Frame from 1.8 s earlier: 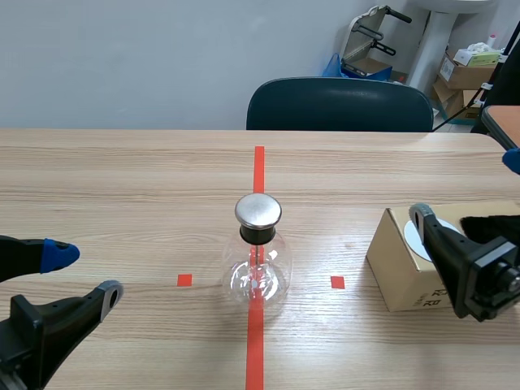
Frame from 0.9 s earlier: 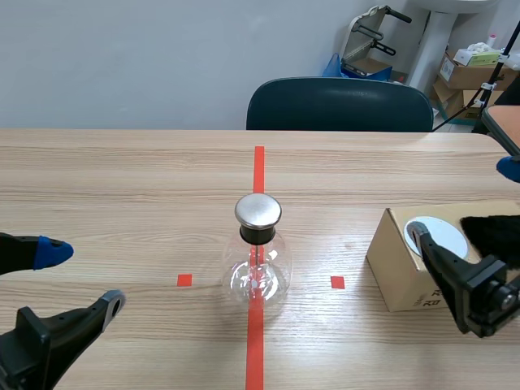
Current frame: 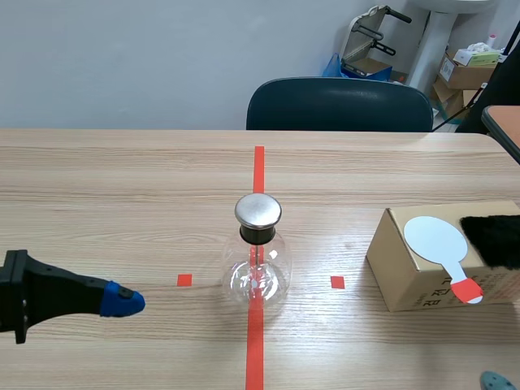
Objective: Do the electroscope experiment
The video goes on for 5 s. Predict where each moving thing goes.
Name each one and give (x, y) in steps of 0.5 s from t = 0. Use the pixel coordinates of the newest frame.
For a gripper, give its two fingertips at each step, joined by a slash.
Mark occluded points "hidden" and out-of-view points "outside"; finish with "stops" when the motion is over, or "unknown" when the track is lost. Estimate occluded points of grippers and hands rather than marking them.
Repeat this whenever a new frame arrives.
robot's right gripper: (489, 382)/outside (470, 367)/(497, 302) (451, 307)/(489, 245) (447, 301)/(484, 239) (454, 290)/(476, 253) (462, 276)/(466, 269) stops

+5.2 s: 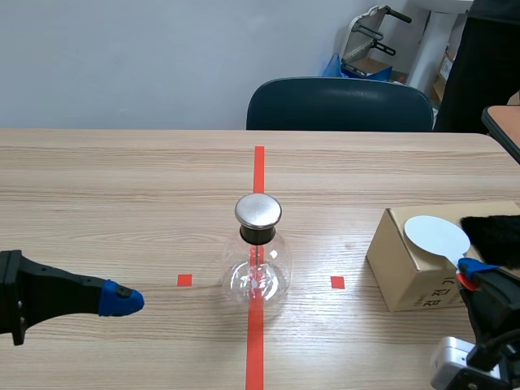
white plastic paddle with red-taped handle: (444, 247) (444, 247) (444, 247) (451, 243) (427, 175) (386, 171) (375, 179) (371, 184) stops
robot's left gripper: (140, 309)/outside (140, 309)/outside (140, 309)/outside (140, 299)/(162, 363) (159, 281)/(175, 308) (184, 281)/(191, 290) (188, 288)/(188, 288) (211, 307)/(211, 307) (205, 279)/(205, 279) stops
robot's right gripper: (464, 273)/(464, 272) (464, 273)/(464, 272) (464, 273)/(464, 272) (470, 269)/(471, 268) (443, 204)/(444, 203) (389, 200)/(389, 199) (381, 202)/(381, 201) (376, 213)/(376, 212) stops

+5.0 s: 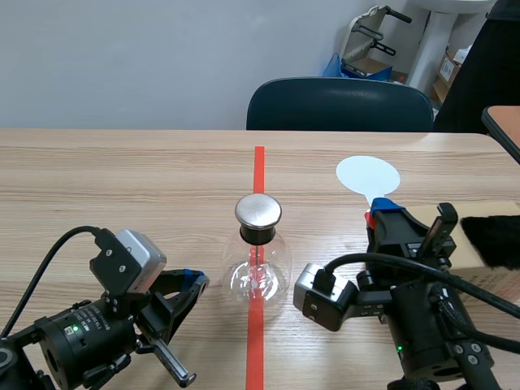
white plastic paddle with red-taped handle: (370, 186) (370, 186) (370, 186) (370, 186) (366, 186) (361, 185) (333, 190) (273, 205) (264, 210) (305, 195) (373, 180)
robot's right gripper: (377, 213)/(377, 212) (377, 213)/(377, 212) (377, 213)/(377, 212) (377, 213)/(377, 212) (377, 213)/(377, 212) (377, 213)/(377, 212) (347, 216)/(347, 215) (294, 231)/(294, 231) (282, 238)/(282, 237) (309, 224)/(309, 223) (388, 206)/(388, 205)

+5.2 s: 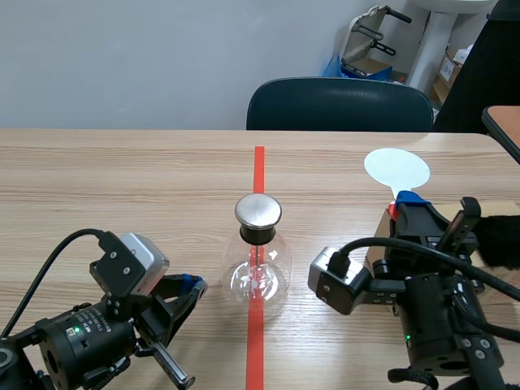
white plastic paddle with red-taped handle: (398, 178) (356, 184) (285, 201) (276, 206) (326, 187) (378, 180) (400, 178) (400, 178) (401, 181) (402, 187) (479, 194)
robot's right gripper: (402, 206)/(402, 205) (367, 208)/(367, 207) (294, 231)/(294, 230) (278, 241)/(278, 240) (329, 216)/(329, 215) (401, 206)/(401, 205) (403, 206)/(404, 205) (404, 206)/(404, 205) (404, 206)/(404, 205) (410, 217)/(410, 216) (509, 225)/(510, 224)

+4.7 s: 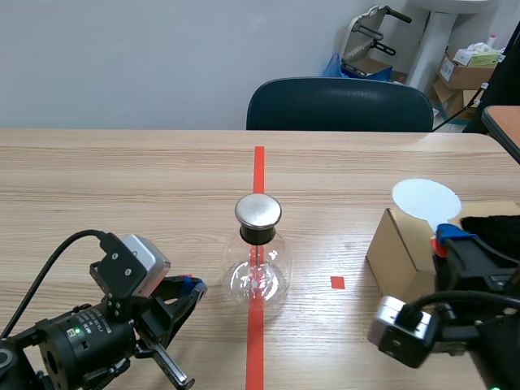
white plastic paddle with red-taped handle: (431, 210) (512, 183) (518, 197) (516, 238) (515, 253) (515, 258) hidden (517, 259) (516, 263) (515, 269) (513, 275)
robot's left gripper: (203, 287)/(203, 287) (178, 305)/(178, 305) (149, 304)/(168, 345) (137, 320)/outside (141, 336)/outside (141, 336)/outside (137, 320)/outside stops
robot's right gripper: (444, 238)/(445, 237) outside outside outside outside outside outside outside outside outside outside

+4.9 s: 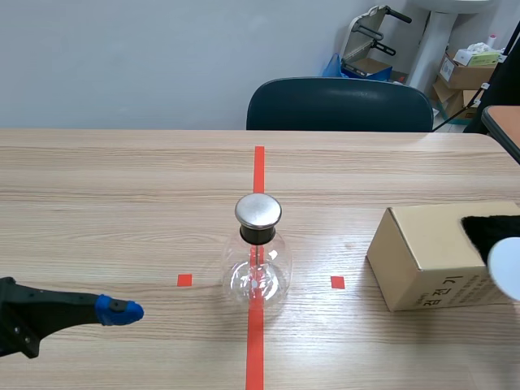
white plastic paddle with red-taped handle: (513, 275) (512, 275) (511, 276) (510, 276) (509, 275) (517, 259) (505, 271) (494, 280) (496, 278) (506, 272) (515, 260)
robot's right gripper: outside outside outside outside outside (509, 325)/(510, 324) outside outside outside outside (510, 322)/(511, 321)

